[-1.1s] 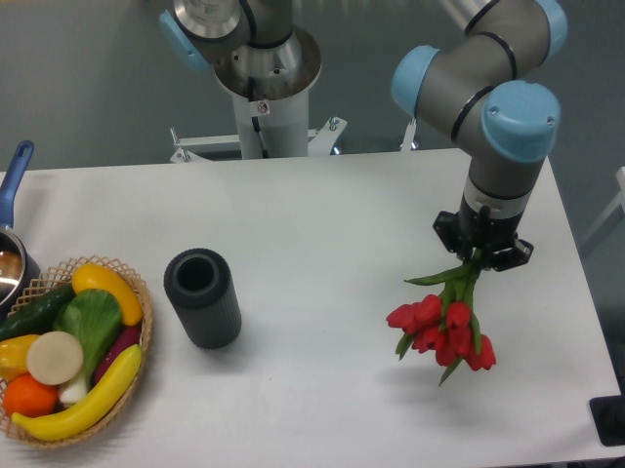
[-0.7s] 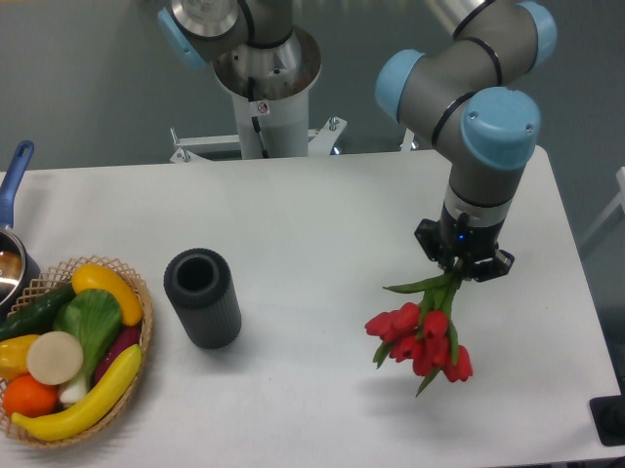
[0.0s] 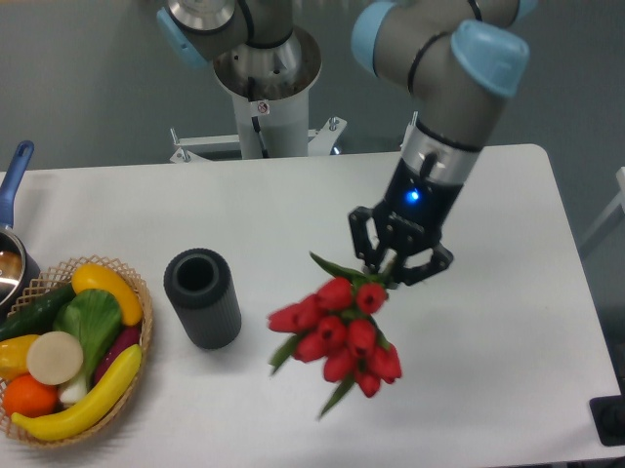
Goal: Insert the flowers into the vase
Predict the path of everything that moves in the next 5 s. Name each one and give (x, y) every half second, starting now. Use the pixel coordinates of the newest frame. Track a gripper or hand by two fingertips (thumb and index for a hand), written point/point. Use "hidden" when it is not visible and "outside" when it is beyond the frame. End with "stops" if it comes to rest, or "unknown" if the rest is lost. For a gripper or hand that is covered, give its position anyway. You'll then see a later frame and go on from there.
red tulip bouquet: (339, 329) (242, 264) (176, 208) (168, 204) (160, 200) (162, 221) (164, 244) (167, 258) (171, 273) stops
human hand: outside outside outside outside outside outside outside outside outside (171, 408)/(206, 383) (177, 363)/(234, 336)
gripper: (372, 295)/(372, 295) (271, 269)/(271, 269) (195, 243)/(195, 242) (183, 234)/(183, 233) (174, 238)/(173, 236) (177, 254)/(173, 247) (183, 275)/(175, 262) (211, 292)/(179, 241) (236, 278)/(199, 229) (310, 231)/(260, 195) (489, 227)/(428, 208)

